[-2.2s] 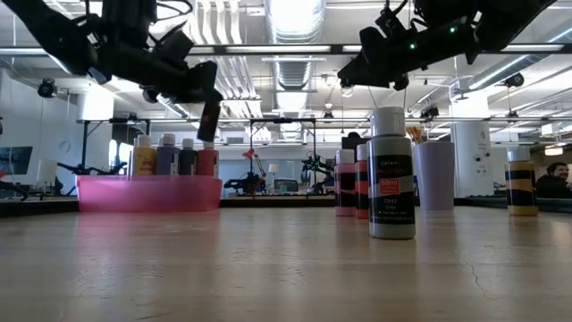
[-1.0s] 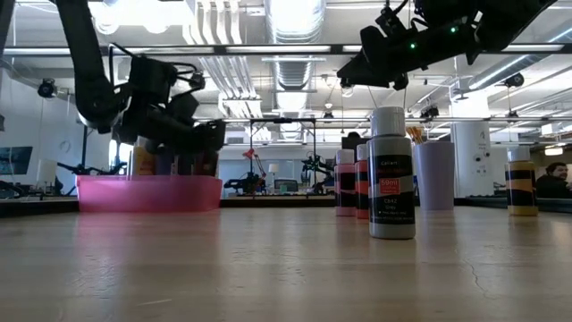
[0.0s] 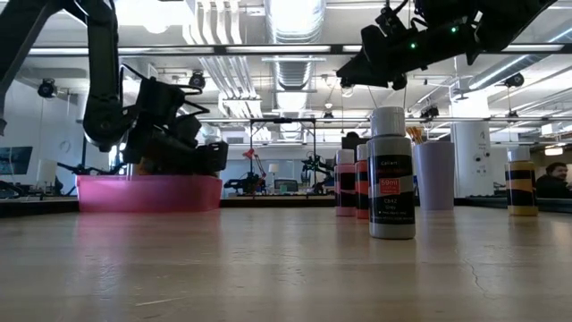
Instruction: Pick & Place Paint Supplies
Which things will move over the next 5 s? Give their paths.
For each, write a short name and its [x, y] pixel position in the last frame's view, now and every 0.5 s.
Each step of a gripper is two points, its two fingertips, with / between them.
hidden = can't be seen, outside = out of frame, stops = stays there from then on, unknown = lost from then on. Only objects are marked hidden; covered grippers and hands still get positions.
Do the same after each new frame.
robot's left gripper: [208, 170]/[217, 170] [207, 172]/[218, 172] [209, 172]/[220, 171] [211, 169]/[222, 168] [211, 156]/[222, 156] [215, 122]/[225, 120] [230, 87]/[236, 82] [235, 77]/[240, 71] [234, 87]/[239, 82] stops
robot's right gripper: [336, 75]/[346, 82] [336, 76]/[346, 83] [336, 77]/[346, 83] [336, 77]/[346, 83] [336, 77]/[347, 84] [337, 78]/[346, 84] [329, 63]/[334, 72] [376, 80]/[376, 85] [450, 100]/[441, 111] [480, 116]/[460, 132] [467, 159]/[448, 170]

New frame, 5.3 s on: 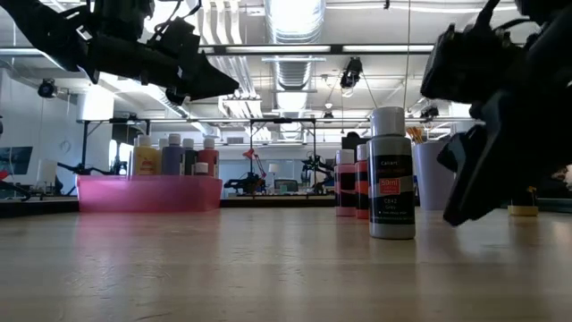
grey paint bottle: [391, 174] [390, 174] [390, 174] [390, 174] [388, 174] [376, 174] [368, 174] [367, 174] [367, 174] [366, 164] [372, 137]
robot's left gripper: [234, 90]/[238, 85] [234, 91]/[238, 87] [234, 91]/[238, 86] [234, 91]/[238, 86] [234, 91]/[238, 86] [234, 91]/[238, 86] [234, 91]/[238, 86] [234, 91]/[238, 86] [234, 91]/[238, 86] [238, 87]/[240, 80] [253, 76]/[249, 68]
robot's right gripper: [460, 221]/[448, 226] [431, 242]/[421, 247] [427, 238]/[423, 240] [452, 220]/[446, 225] [419, 215]/[417, 220] [381, 238]/[388, 237] [357, 232]/[372, 231] [344, 227]/[362, 227] [346, 227]/[356, 226] [347, 220]/[354, 220] [353, 192]/[355, 199]

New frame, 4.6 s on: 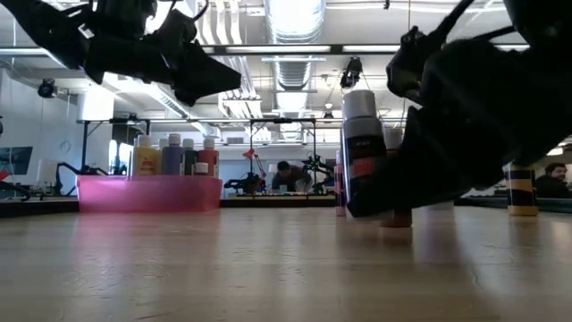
grey paint bottle: [365, 155] [374, 132] [387, 105] [397, 72] [396, 53] [396, 54] [395, 62] [392, 66] stops
robot's left gripper: [239, 84]/[240, 77] [258, 70]/[252, 62] [289, 64]/[286, 52] [309, 23]/[299, 15] [330, 39]/[324, 37] [353, 31]/[347, 29] [365, 24]/[360, 23] [369, 38]/[363, 40] [372, 34]/[367, 35] stops
robot's right gripper: [347, 211]/[352, 214] [356, 187]/[357, 195] [398, 152]/[395, 152] [409, 125]/[404, 124] [407, 95]/[402, 96] [414, 102]/[407, 102] [412, 107]/[406, 106] stops

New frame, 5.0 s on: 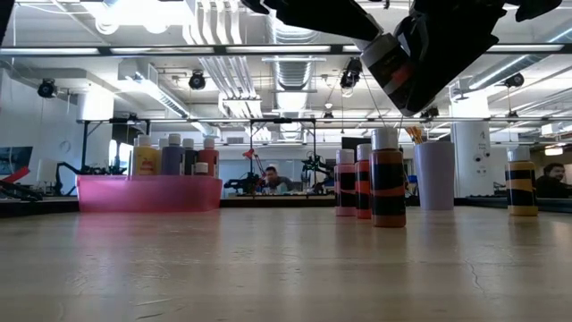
grey paint bottle: [393, 66] [393, 71] [393, 76] [393, 81] [330, 74] [267, 66] [229, 103] [222, 136] [217, 146] [200, 151] [191, 163]
robot's left gripper: [374, 34]/[370, 33] [372, 37]/[368, 36] [375, 39]/[371, 39] [370, 47]/[366, 47] [313, 13]/[310, 12] [260, 40]/[260, 40] [224, 84]/[226, 83] [214, 120]/[219, 118] [214, 140]/[220, 140] [194, 134]/[200, 134] [184, 152]/[191, 153]
robot's right gripper: [410, 110]/[403, 110] [410, 110]/[403, 110] [411, 111]/[404, 111] [417, 110]/[406, 111] [455, 120]/[441, 117] [437, 117]/[426, 110] [448, 74]/[435, 87] [430, 52]/[423, 66] stops

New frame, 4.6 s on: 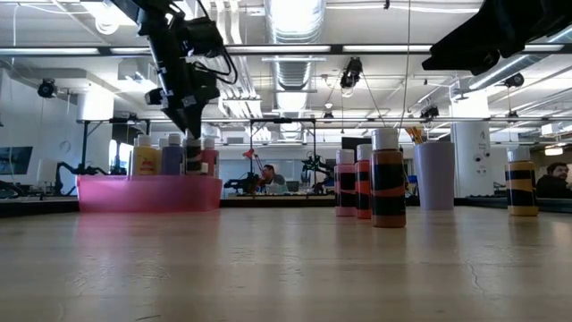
grey paint bottle: [193, 152] [190, 166] [189, 175] [189, 179] [189, 183] stops
robot's left gripper: [189, 136]/[196, 136] [184, 154]/[192, 156] [183, 160]/[191, 161] [186, 167]/[195, 169] [187, 166]/[195, 168] [186, 166]/[195, 168] [186, 165]/[195, 167] [190, 160]/[200, 163] [198, 143]/[208, 145] [234, 114]/[242, 111] [263, 64]/[270, 59]

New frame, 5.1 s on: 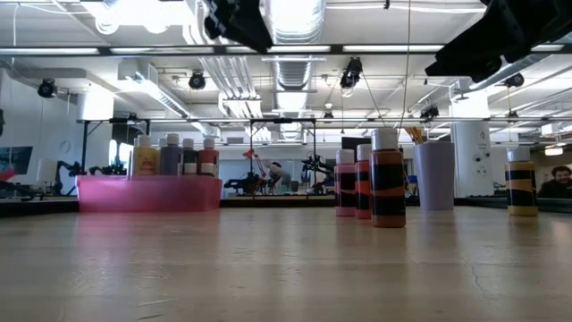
robot's left gripper: [263, 54]/[269, 49] [240, 11]/[244, 6] [231, 24]/[232, 16] [221, 47]/[221, 38] stops
robot's right gripper: [435, 60]/[426, 74] [437, 41]/[429, 56] [482, 84]/[481, 93] [461, 99]/[452, 108] [468, 175]/[459, 179] [442, 214]/[442, 213] [422, 241]/[432, 232] [398, 227]/[415, 220] [376, 224]/[392, 220] [367, 223]/[386, 219] [371, 221]/[380, 219]

